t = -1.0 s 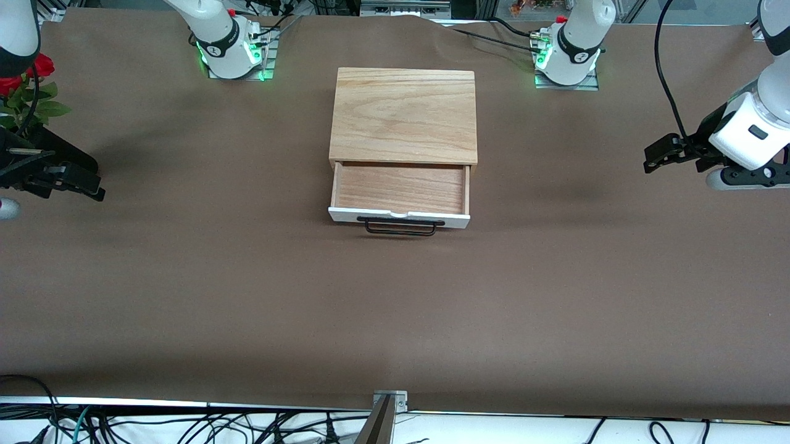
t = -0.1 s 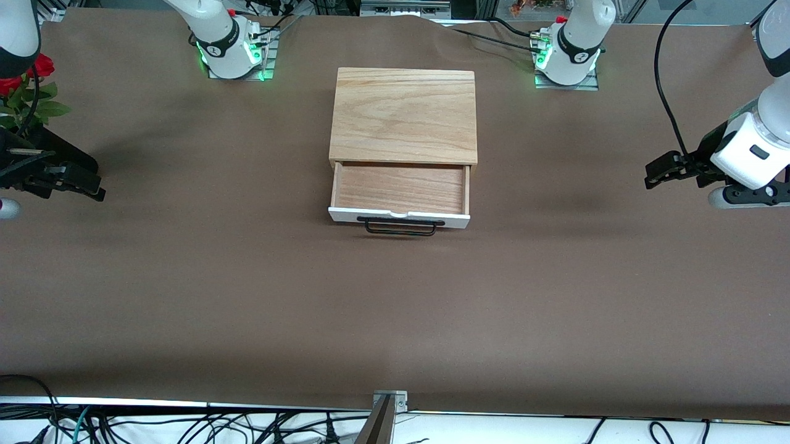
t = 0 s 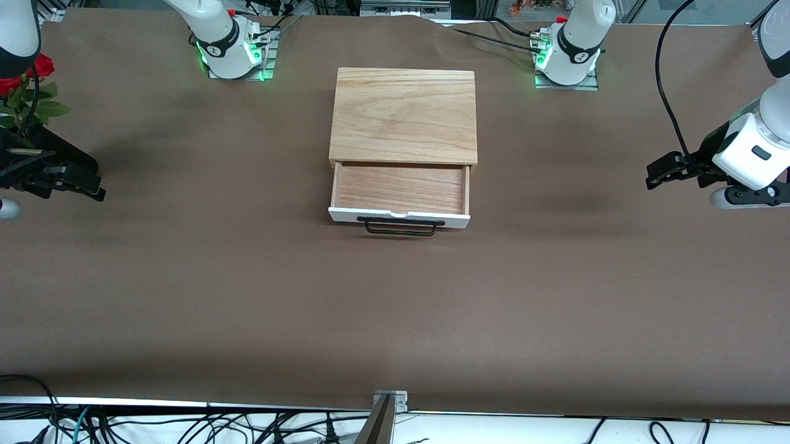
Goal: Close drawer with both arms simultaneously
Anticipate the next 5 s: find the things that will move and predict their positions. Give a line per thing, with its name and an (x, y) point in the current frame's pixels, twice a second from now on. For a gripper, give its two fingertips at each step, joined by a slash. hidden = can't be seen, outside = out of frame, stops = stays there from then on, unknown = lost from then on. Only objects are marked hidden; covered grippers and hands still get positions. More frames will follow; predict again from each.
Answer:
robot's left gripper: (649, 184)/(697, 182) (649, 180)/(698, 179) (648, 177)/(697, 176) (640, 172)/(689, 172) (638, 171)/(687, 171) (560, 171)/(601, 178) (472, 222)/(507, 230) (419, 233)/(451, 240) (415, 224)/(447, 231) (416, 217)/(447, 225) (416, 216)/(447, 223)
robot's right gripper: (52, 195)/(101, 197) (52, 195)/(101, 197) (52, 195)/(101, 197) (53, 195)/(102, 198) (76, 204)/(123, 205) (163, 246)/(206, 241) (240, 267)/(277, 258) (284, 266)/(319, 256) (320, 254)/(353, 243) (342, 241)/(375, 229) (348, 226)/(379, 214)

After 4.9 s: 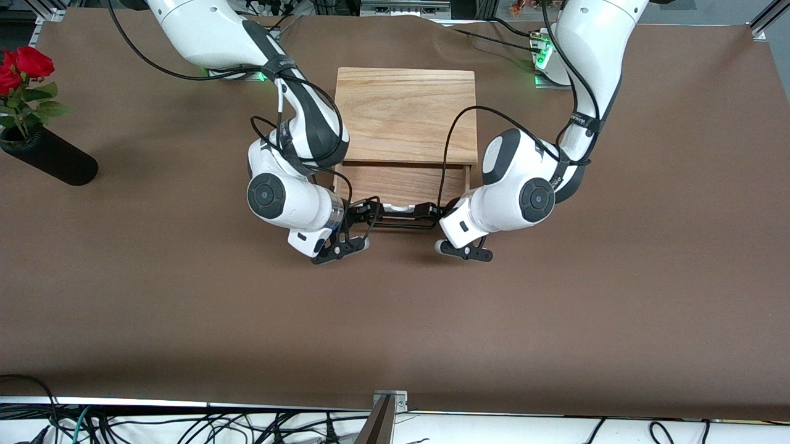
white-fronted wooden drawer: (400, 192) (400, 190) (401, 182) (402, 174) stops
robot's left gripper: (416, 216)/(447, 224) (416, 212)/(447, 220) (417, 197)/(449, 205) (421, 180)/(452, 189) (425, 169)/(455, 178) (436, 173)/(469, 184) (533, 202)/(575, 210) (656, 176)/(710, 175) (636, 166)/(686, 167) stops
robot's right gripper: (348, 228)/(380, 217) (348, 221)/(380, 210) (353, 207)/(384, 194) (356, 188)/(386, 174) (357, 180)/(387, 167) (359, 189)/(387, 174) (325, 232)/(355, 214) (231, 264)/(270, 249) (114, 251)/(162, 245) (62, 218)/(115, 211) (75, 195)/(127, 186)

